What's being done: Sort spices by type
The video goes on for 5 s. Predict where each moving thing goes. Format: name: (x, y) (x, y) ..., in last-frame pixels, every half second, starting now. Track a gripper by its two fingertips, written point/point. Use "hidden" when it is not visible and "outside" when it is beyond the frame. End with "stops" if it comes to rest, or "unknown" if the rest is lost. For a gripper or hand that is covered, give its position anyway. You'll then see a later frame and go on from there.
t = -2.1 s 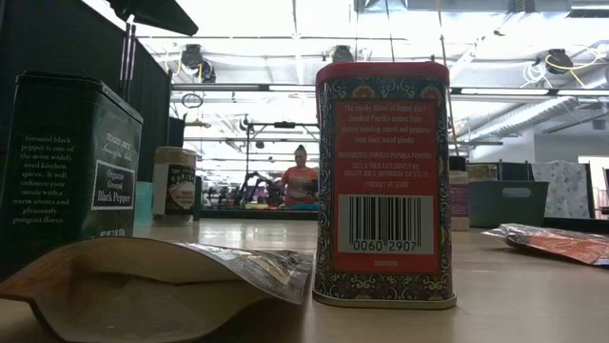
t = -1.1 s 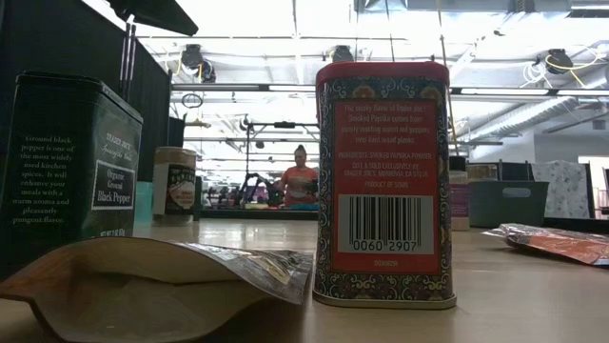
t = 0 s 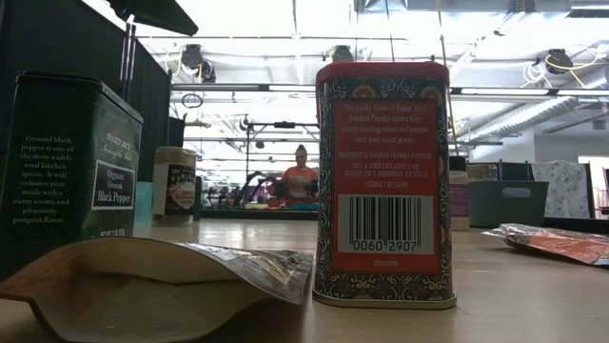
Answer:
robot's right gripper: outside outside (437, 128)/(437, 128) (435, 127)/(435, 127) (444, 131)/(451, 133) (439, 155)/(460, 156) (436, 160)/(456, 161) (438, 157)/(457, 156) (433, 148)/(453, 150) (441, 166)/(461, 166) (443, 185)/(461, 184)

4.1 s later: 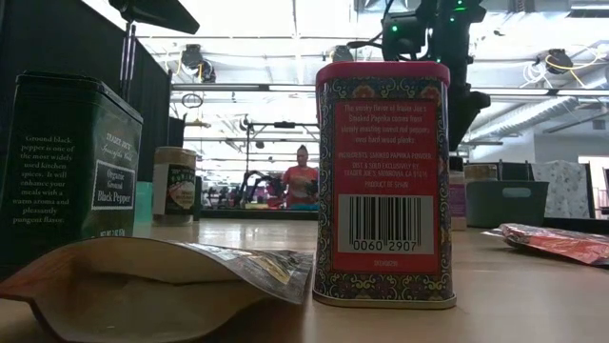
spice jar with purple label: (451, 193) (452, 193) (452, 193) hidden hidden (325, 54) (318, 49) (312, 46) (308, 43) (304, 40) (308, 17)
robot's left gripper: (196, 22)/(197, 19) (195, 22)/(197, 19) (196, 22)/(197, 19) (205, 14)/(206, 9) outside (270, 23)/(274, 17) (281, 54)/(293, 50) (290, 58)/(302, 57) (294, 54)/(310, 47) (295, 57)/(307, 53) (307, 37)/(315, 30)
robot's right gripper: (432, 150)/(452, 151) (439, 172)/(460, 171) (440, 184)/(455, 184) (413, 122)/(426, 126) (360, 38)/(371, 51) (327, 33)/(338, 47) (317, 26)/(329, 40) (312, 19)/(324, 34) (307, 15)/(319, 31) (302, 12)/(314, 29) outside

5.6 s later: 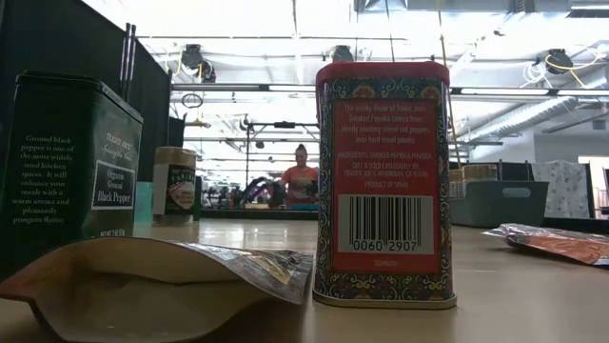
spice jar with purple label: hidden hidden hidden hidden hidden hidden hidden (343, 2) (355, 9) (356, 18) (357, 18)
robot's left gripper: outside outside outside outside outside outside outside (307, 9)/outside outside outside outside
robot's right gripper: outside outside outside outside outside outside outside outside (341, 4)/outside (341, 14)/(346, 6) (343, 17)/(347, 8)

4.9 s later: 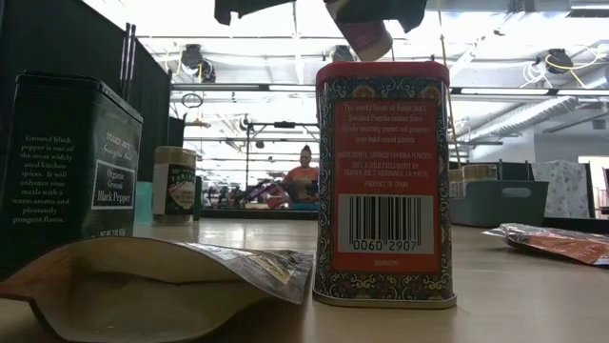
spice jar with purple label: (357, 18) (358, 19) (358, 20) (358, 20) (346, 19) (306, 13) hidden hidden (37, 11) hidden hidden
robot's right gripper: (342, 16)/(347, 8) (343, 20)/(348, 11) (343, 20)/(348, 11) (343, 19)/(348, 11) (340, 19)/(347, 9) outside outside outside (334, 3)/(348, 0) (334, 17)/(347, 13) (332, 15)/(345, 13)

